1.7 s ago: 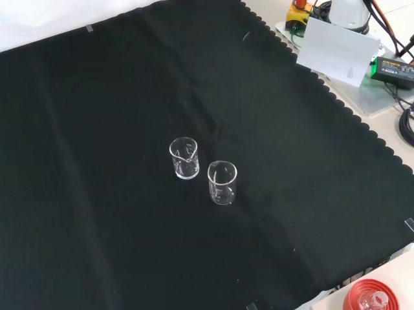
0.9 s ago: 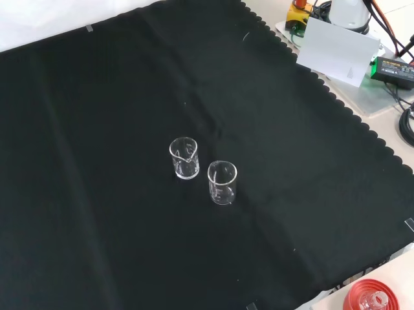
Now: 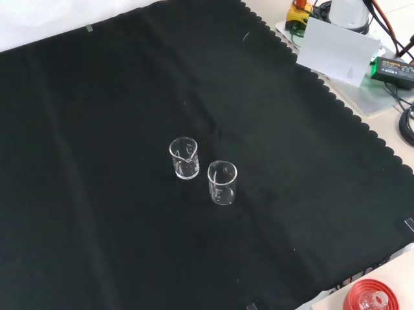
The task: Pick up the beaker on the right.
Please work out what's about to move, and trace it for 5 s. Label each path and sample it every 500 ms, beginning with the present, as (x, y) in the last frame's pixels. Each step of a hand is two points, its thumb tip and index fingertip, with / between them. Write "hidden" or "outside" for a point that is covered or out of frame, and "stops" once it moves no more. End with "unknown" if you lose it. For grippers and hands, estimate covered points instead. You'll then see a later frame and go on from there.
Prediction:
white and black robot hand: outside (184, 23)/(142, 13) (184, 38)/(140, 30) (183, 62)/(138, 54) (187, 79)/(138, 77) (186, 94)/(138, 96) (187, 103)/(139, 108) (187, 111)/(141, 120) (192, 118)/(146, 129) (197, 124)/(151, 138) (201, 130)/(155, 144)

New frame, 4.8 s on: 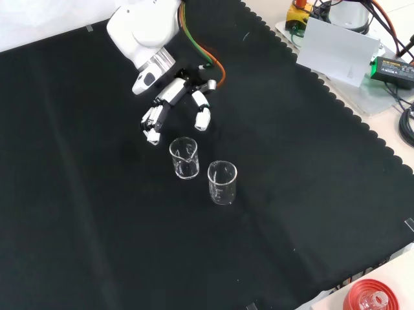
white and black robot hand: (201, 128)/(155, 142) (201, 133)/(156, 147) (202, 138)/(157, 152) (202, 143)/(158, 157) (203, 145)/(158, 159) (203, 148)/(160, 162) (204, 151)/(162, 164) (204, 153)/(163, 167) (203, 154)/(164, 168) (202, 156)/(164, 169) (200, 157)/(166, 169)

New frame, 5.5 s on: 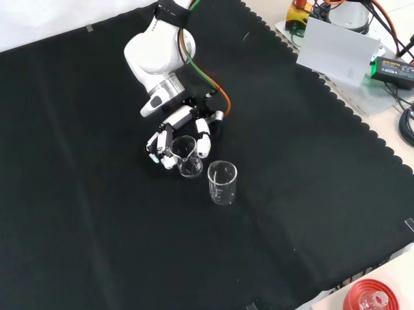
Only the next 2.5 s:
clear glass beaker: (187, 157) (187, 153) (187, 147) (185, 139) (185, 132) (188, 125)
white and black robot hand: (202, 155)/(171, 166) (204, 151)/(171, 160) (205, 146)/(172, 154) (203, 138)/(169, 145) (204, 132)/(169, 139) (207, 125)/(172, 133)

